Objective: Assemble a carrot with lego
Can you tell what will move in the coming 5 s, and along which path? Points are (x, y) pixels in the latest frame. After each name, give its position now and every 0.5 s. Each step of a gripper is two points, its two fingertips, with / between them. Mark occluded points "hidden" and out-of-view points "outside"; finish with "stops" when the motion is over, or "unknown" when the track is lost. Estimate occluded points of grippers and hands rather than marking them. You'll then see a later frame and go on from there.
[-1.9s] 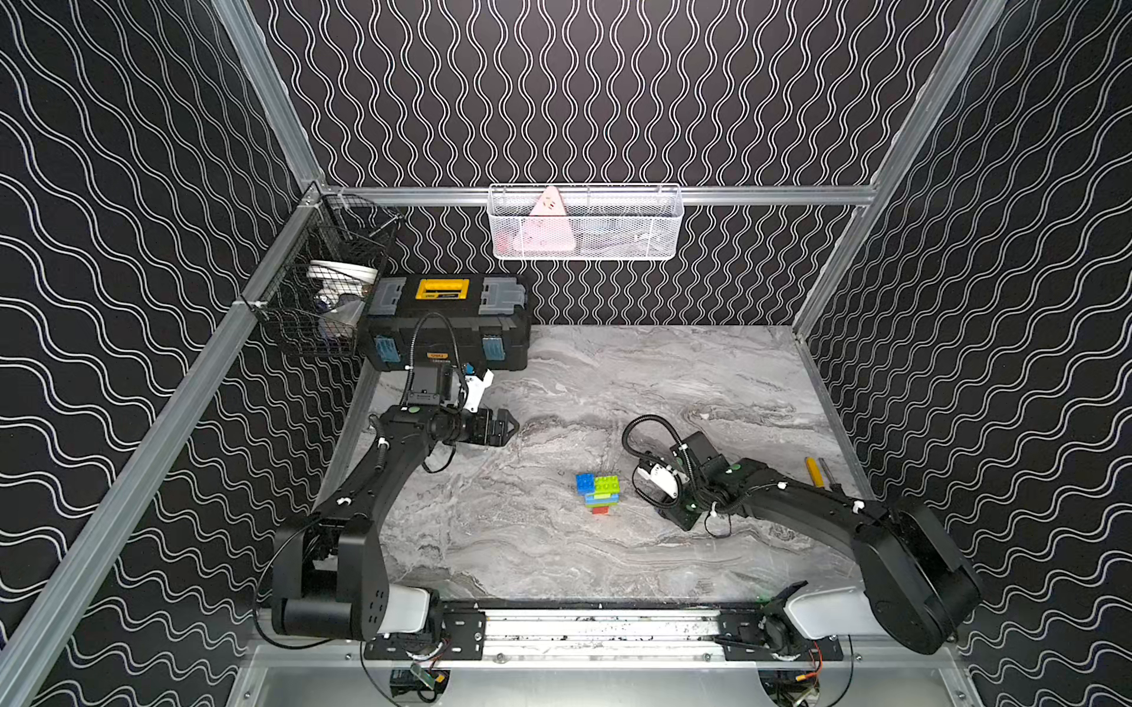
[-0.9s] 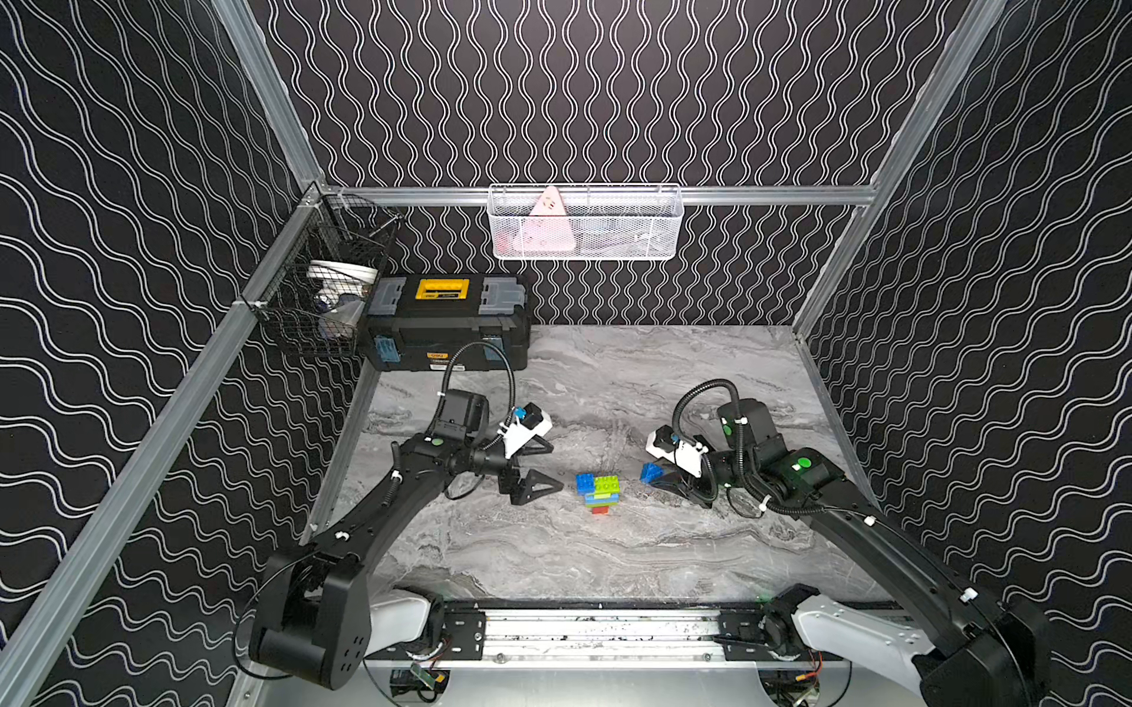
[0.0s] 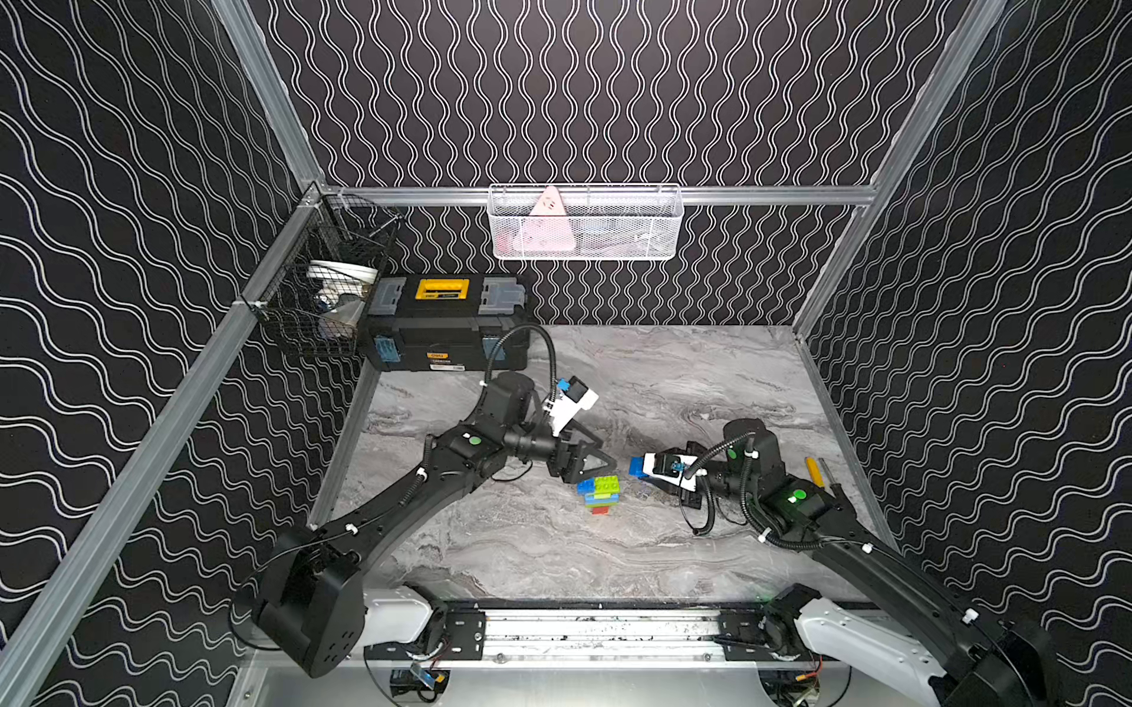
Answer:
robot's left gripper: (602, 443)/(615, 464) (616, 455)/(628, 459) (624, 459)/(629, 461) (626, 471)/(629, 472) (626, 474)/(628, 476) (626, 474)/(628, 475) (627, 473)/(628, 474) (627, 472)/(629, 473) (571, 397)/(589, 423) (572, 466)/(582, 510) (592, 473)/(603, 516)

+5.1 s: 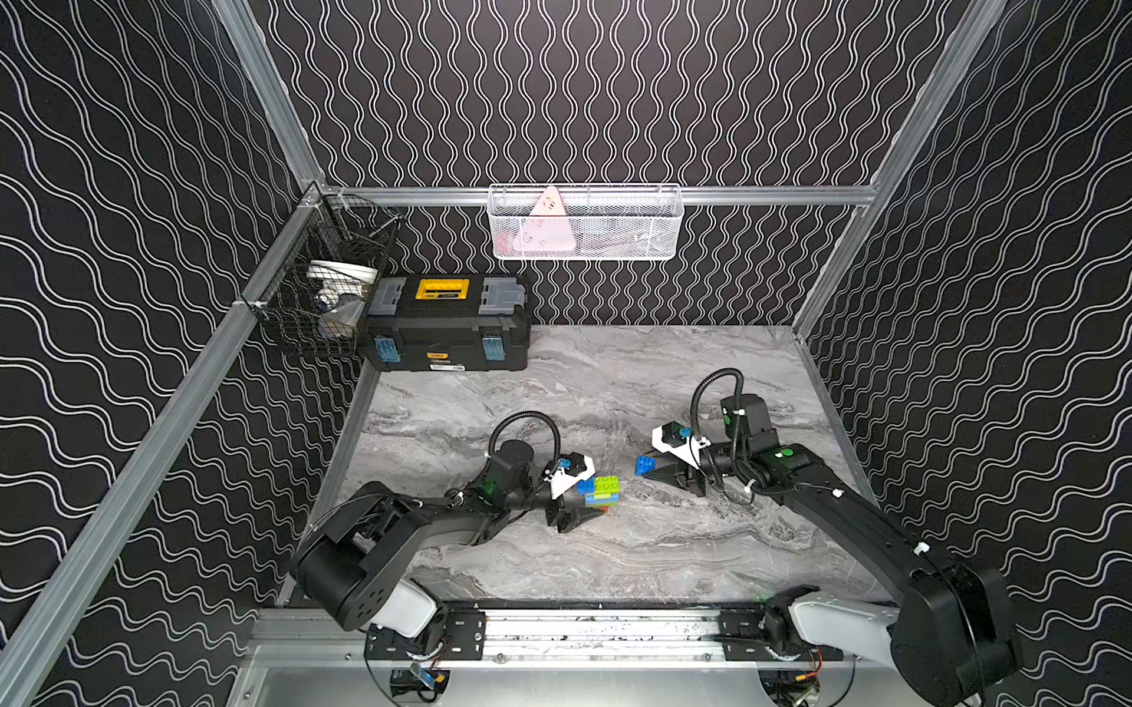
multicolored lego stack: (598, 491) (600, 491) (601, 493) (603, 497) (603, 497) (607, 493) (611, 490) (618, 489) stops
small blue lego brick: (644, 465) (631, 470) (623, 477) (619, 481) (621, 483) (625, 479) (630, 475) (638, 467) (640, 460) hidden hidden
robot's left gripper: (593, 474)/(603, 512) (598, 479)/(604, 501) (603, 483)/(606, 495) (605, 485)/(608, 500) (606, 486)/(608, 502) (605, 487)/(608, 502) (607, 488)/(609, 503) (621, 471)/(624, 483) (623, 472)/(630, 473) stops
robot's right gripper: (643, 473)/(644, 458) (631, 478)/(630, 463) (624, 486)/(622, 472) (622, 491)/(618, 477) (623, 494)/(619, 479) (623, 494)/(619, 479) (626, 507)/(619, 478) (640, 477)/(658, 428) (675, 474)/(707, 480) (613, 501)/(658, 493) (606, 490)/(636, 484)

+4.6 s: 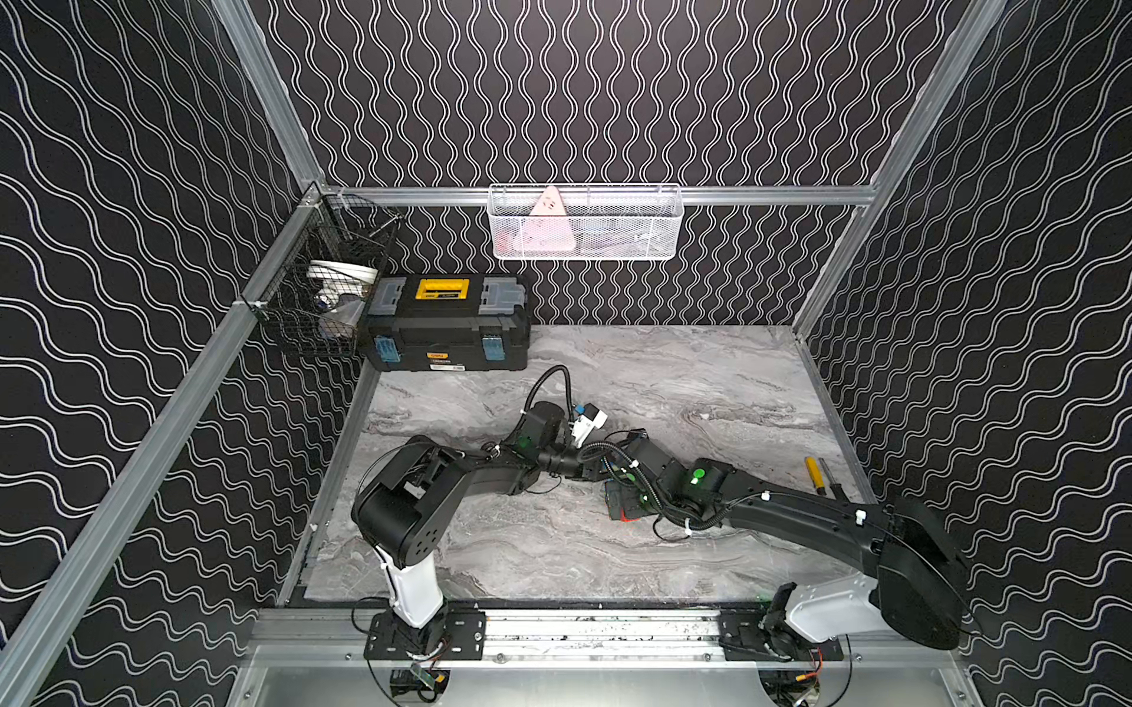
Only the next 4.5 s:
robot's left gripper: (619, 470)/(626, 469) (619, 470)/(625, 469) (615, 465)/(629, 464) (558, 428)/(580, 425) (509, 421)/(539, 420) (511, 429)/(540, 430) (509, 429)/(541, 432) (456, 429)/(498, 433) (443, 431)/(485, 433) (454, 416)/(495, 419)
robot's right gripper: (608, 498)/(653, 490) (607, 490)/(636, 484) (608, 489)/(638, 482) (621, 479)/(650, 477) (619, 474)/(648, 472) (623, 474)/(651, 472) (622, 455)/(666, 453) (729, 424)/(773, 439) (741, 433)/(783, 445) (724, 414)/(764, 419)

